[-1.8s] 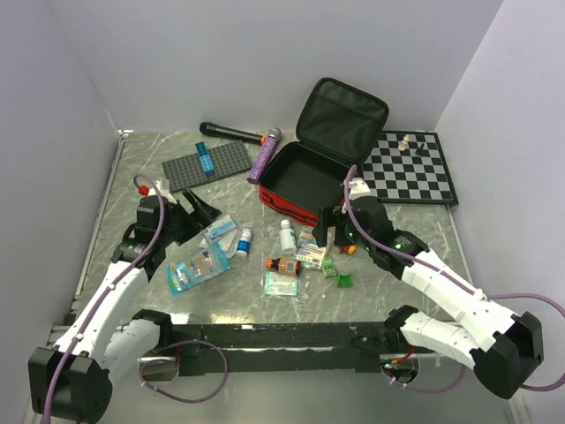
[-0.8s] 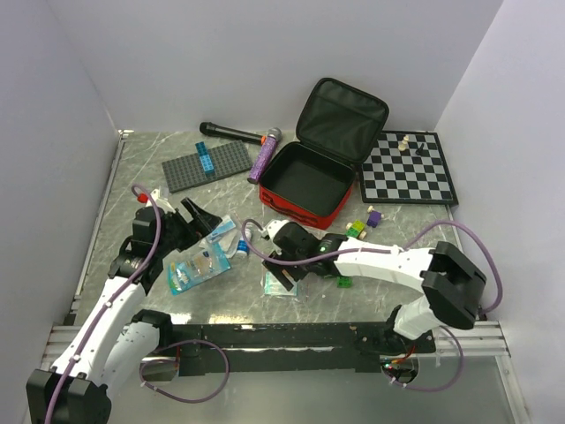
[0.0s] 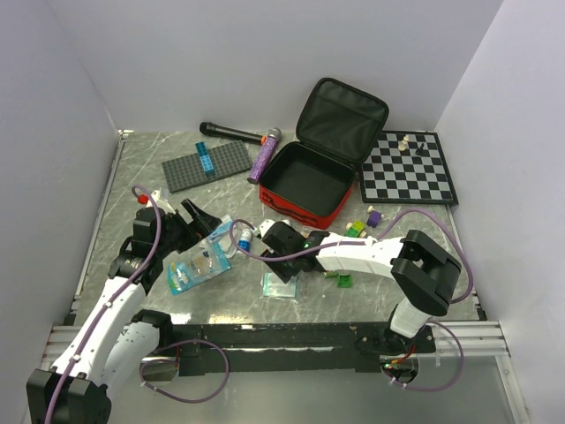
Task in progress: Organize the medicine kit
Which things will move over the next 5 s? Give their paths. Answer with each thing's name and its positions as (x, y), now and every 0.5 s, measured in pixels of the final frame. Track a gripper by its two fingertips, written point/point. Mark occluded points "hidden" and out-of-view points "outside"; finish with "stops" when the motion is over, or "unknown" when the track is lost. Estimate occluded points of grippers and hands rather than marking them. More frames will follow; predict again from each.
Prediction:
amber bottle with orange cap: hidden (280, 238) (298, 198) (306, 164) hidden (288, 165) stops
white bottle with green label: (288, 237) hidden (288, 237) (288, 237) (288, 237) (288, 237) (288, 237) (288, 237) (288, 237) (288, 237) (294, 214)
robot's right gripper: (281, 274)/(292, 262) (281, 270)/(291, 261) (290, 210)/(303, 206) (301, 177)/(312, 182) (291, 165)/(301, 172) (283, 166)/(295, 176) (280, 167)/(299, 181) (278, 165)/(304, 168) (285, 233)/(308, 226) (282, 242)/(300, 236) (282, 245)/(294, 241)

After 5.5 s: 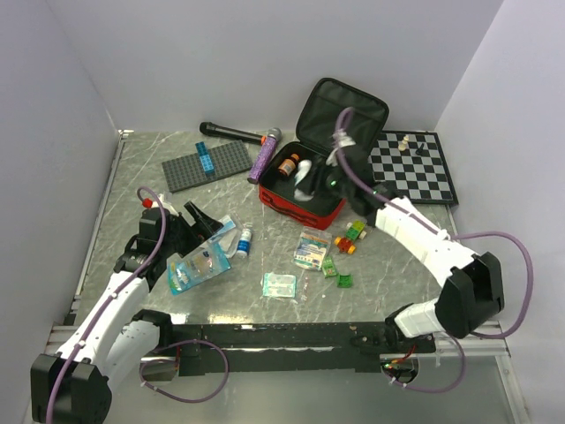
robot's right gripper: (297, 187)/(309, 189) (297, 178)/(306, 184) (297, 175)/(306, 181) (291, 169)/(303, 180) (291, 167)/(308, 181) (294, 160)/(318, 165) (317, 243)/(341, 241) (329, 254)/(350, 254) (320, 253)/(338, 251) (323, 264)/(342, 262) (303, 251)/(322, 247)

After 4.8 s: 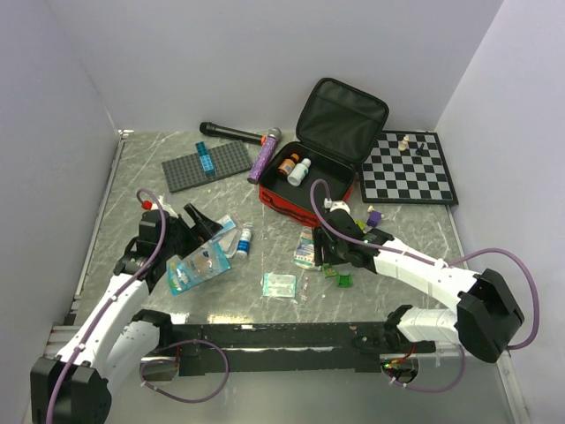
large blue and clear pouch: (199, 268) (199, 268) (199, 268) (199, 268) (199, 268) (204, 267) (224, 266) (242, 273) (242, 274) (242, 274) (238, 267)
slim white bottle with blue label: (245, 240) (245, 240) (245, 240) (245, 240) (245, 240) (246, 241) (254, 241) (262, 239) (262, 239) hidden (262, 239)
robot's left gripper: (201, 241)/(221, 226) (193, 248)/(213, 231) (190, 259)/(209, 242) (213, 257)/(222, 251) (195, 250)/(218, 233) (192, 265)/(211, 251) (224, 262)/(236, 257) (232, 264)/(252, 260) (197, 254)/(215, 241) (183, 256)/(197, 241) (184, 256)/(199, 242)
robot's right gripper: (316, 258)/(335, 256) (281, 254)/(300, 246) (275, 258)/(294, 249) (278, 259)/(297, 250) (281, 257)/(300, 246) (286, 256)/(307, 246) (289, 254)/(309, 243) (288, 254)/(308, 242) (257, 277)/(272, 261) (246, 282)/(261, 263) (247, 277)/(255, 266)

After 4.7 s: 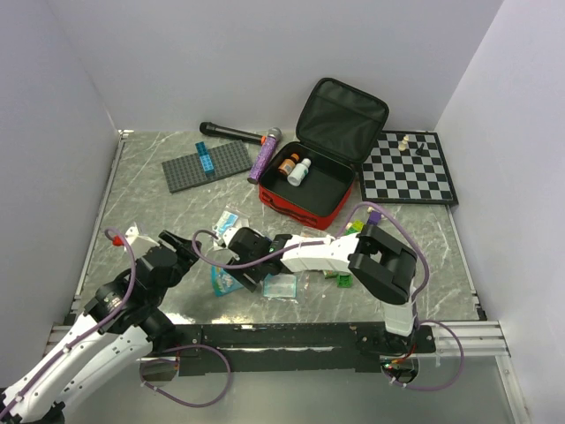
large blue and clear pouch: (242, 274) (236, 263) (234, 249) (282, 189) (293, 191) stops
robot's left gripper: (184, 256)/(199, 242) (184, 256)/(199, 242) (183, 256)/(198, 242) (184, 255)/(199, 241) (186, 255)/(202, 241) (187, 256)/(204, 243) (189, 256)/(206, 243) (194, 256)/(212, 245) (194, 257)/(212, 245) (195, 254)/(213, 242) (194, 252)/(211, 240)
robot's right gripper: (247, 283)/(260, 264) (250, 274)/(254, 268) (256, 257)/(257, 255) (305, 198)/(307, 197) (309, 201)/(311, 200) (306, 200)/(308, 199) (302, 196)/(314, 194) (314, 197)/(319, 197) (303, 204)/(309, 204) (286, 181)/(305, 177) (261, 250)/(279, 235)

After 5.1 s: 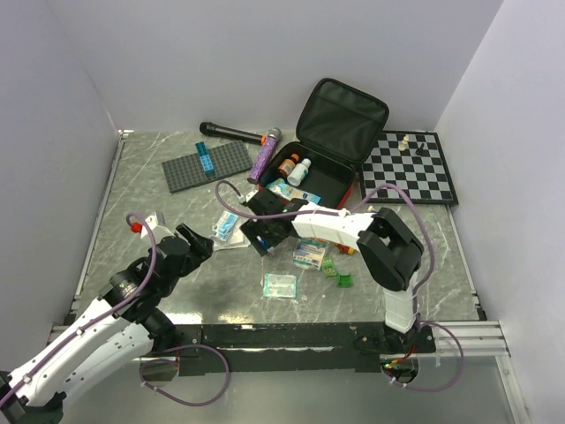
slim white bottle with blue label: (262, 239) hidden hidden hidden (316, 178) (312, 178) (312, 178) hidden (312, 178) stops
robot's left gripper: (194, 253)/(211, 240) (194, 253)/(211, 241) (194, 254)/(211, 242) (194, 254)/(211, 242) (195, 256)/(213, 244) (195, 256)/(213, 244) (195, 256)/(213, 244) (199, 253)/(220, 240) (203, 247)/(224, 233) (212, 239)/(232, 227) (217, 235)/(220, 232)
robot's right gripper: (261, 250)/(278, 236) (266, 246)/(273, 240) (289, 190)/(298, 188) (313, 190)/(320, 192) (312, 179)/(317, 182) (303, 178)/(318, 187) (306, 178)/(325, 188) (274, 181)/(296, 179) (260, 219)/(278, 210) (268, 238)/(286, 230) (274, 241)/(292, 233)

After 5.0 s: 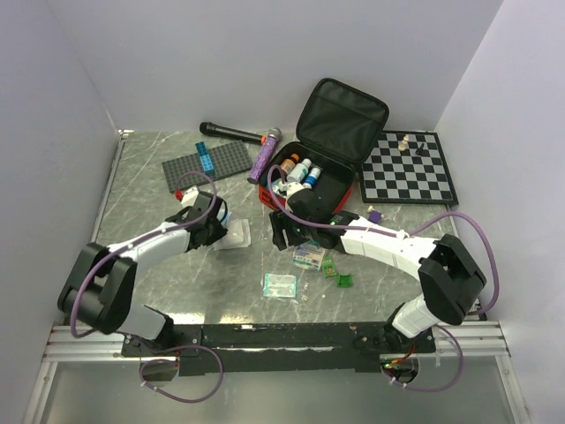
white gauze packet: (232, 233) (232, 233) (232, 233) (232, 233) (239, 234) (248, 210) (266, 216) (272, 239) (274, 253) stops
small blue wipes packet: (222, 222) (208, 237) (205, 238) (205, 238) (206, 238) (206, 238) hidden (205, 242) (205, 242) hidden hidden
robot's left gripper: (217, 235)/(222, 232) (192, 248)/(209, 234) (184, 256)/(203, 238) (185, 257)/(204, 240) (186, 257)/(205, 240) (189, 258)/(207, 242) (207, 240)/(225, 227) (232, 224)/(248, 221) (222, 233)/(240, 227) (247, 241)/(265, 241) (266, 252)/(278, 256)
robot's right gripper: (274, 241)/(292, 233) (256, 237)/(272, 230) (238, 236)/(250, 231) (240, 238)/(246, 236) (251, 237)/(251, 237) (264, 214)/(264, 214) (287, 216)/(287, 216) (288, 234)/(288, 234) (287, 248)/(290, 244) (297, 231)/(312, 223) (319, 252)/(334, 247)

